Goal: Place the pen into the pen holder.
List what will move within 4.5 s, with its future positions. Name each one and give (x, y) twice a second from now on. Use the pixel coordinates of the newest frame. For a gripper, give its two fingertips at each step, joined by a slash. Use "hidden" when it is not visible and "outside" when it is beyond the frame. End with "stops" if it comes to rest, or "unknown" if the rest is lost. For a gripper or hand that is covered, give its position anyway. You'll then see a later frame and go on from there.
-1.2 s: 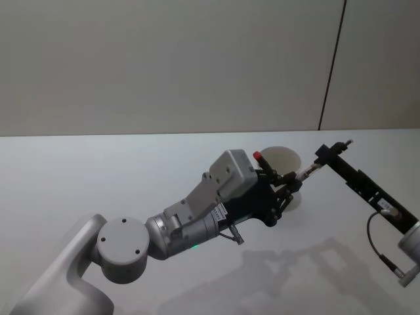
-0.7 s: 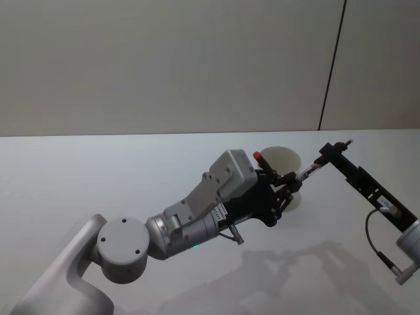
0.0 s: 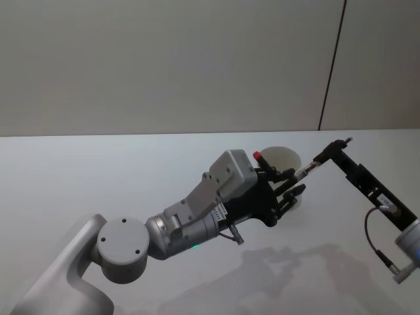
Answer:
black pen: (312, 167) (315, 163) (330, 144) (333, 124) (326, 115) (314, 118) (302, 126) (291, 145) hidden hidden
robot's left gripper: (291, 177)/(299, 189) (286, 167)/(307, 199) (282, 163)/(309, 204) stops
robot's right gripper: (330, 148)/(332, 150) (335, 143)/(337, 144) (347, 127)/(350, 128) (351, 103)/(355, 103) (338, 94)/(342, 93) (323, 99)/(326, 97) (308, 109)/(311, 107) (295, 120)/(298, 118) (284, 129)/(297, 122) (282, 132)/(305, 119)

